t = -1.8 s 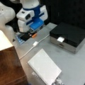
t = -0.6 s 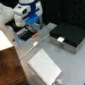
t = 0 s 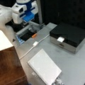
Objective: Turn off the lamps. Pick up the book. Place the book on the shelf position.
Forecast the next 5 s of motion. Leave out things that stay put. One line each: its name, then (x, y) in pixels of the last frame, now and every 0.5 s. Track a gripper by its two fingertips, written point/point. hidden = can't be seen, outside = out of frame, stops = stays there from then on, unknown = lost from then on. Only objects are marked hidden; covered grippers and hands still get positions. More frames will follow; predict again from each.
gripper: (24, 26)/(32, 21) (24, 26)/(32, 22) (25, 29)/(32, 24) (26, 29)/(33, 24) (28, 28)/(33, 25) (31, 28)/(32, 28) (34, 30)/(34, 30) (35, 34)/(35, 34) (37, 37)/(37, 37) (37, 39)/(37, 39) (38, 39)/(38, 39)

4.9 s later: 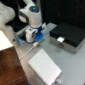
gripper: (38, 39)/(38, 39) (38, 40)/(38, 40) (38, 41)/(38, 41) (38, 42)/(38, 42) (37, 41)/(37, 41) (35, 38)/(35, 38) (33, 33)/(33, 33) (32, 31)/(32, 31) (30, 31)/(33, 29) (29, 31)/(36, 26) (29, 30)/(36, 25)

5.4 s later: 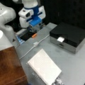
gripper: (31, 30)/(39, 25) (36, 33)/(45, 27) (38, 36)/(47, 30) (42, 39)/(51, 32) (48, 43)/(56, 36) (52, 48)/(57, 43) (51, 49)/(54, 46) (46, 49)/(48, 49) (42, 50)/(43, 51) (41, 51)/(41, 52) (42, 53)/(40, 54)

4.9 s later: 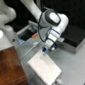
white spiral notebook: (45, 67) (45, 67) (45, 67) (45, 67) (46, 67) (46, 67) (47, 63) (49, 58) (48, 52) (46, 48) (43, 43)
gripper: (42, 53)/(40, 54) (42, 53)/(40, 54) (42, 53)/(40, 54) (42, 53)/(41, 54) (42, 53)/(42, 53) (43, 53)/(42, 53) (46, 49)/(45, 49) (48, 42)/(48, 43) (49, 36)/(48, 36) (48, 33)/(47, 33) (45, 28)/(44, 29)

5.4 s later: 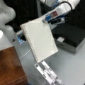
white spiral notebook: (40, 39) (35, 33) (28, 34) (17, 40) (7, 46) (1, 51) (1, 54) (1, 55) stops
gripper: (43, 21)/(42, 21) (39, 15)/(38, 15) (33, 16)/(33, 17) (23, 22)/(23, 22) (15, 26)/(15, 26) (8, 31)/(8, 31) (5, 32)/(5, 32) (3, 31)/(4, 32) (4, 30)/(5, 31) (14, 22)/(14, 24) (21, 16)/(22, 18)

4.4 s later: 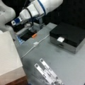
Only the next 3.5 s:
gripper: (12, 24)/(13, 25) (19, 17)/(20, 19) (27, 19)/(31, 19) (34, 23)/(40, 21) (39, 31)/(47, 24) (40, 34)/(49, 27) (43, 37)/(52, 30) (45, 40)/(53, 33)

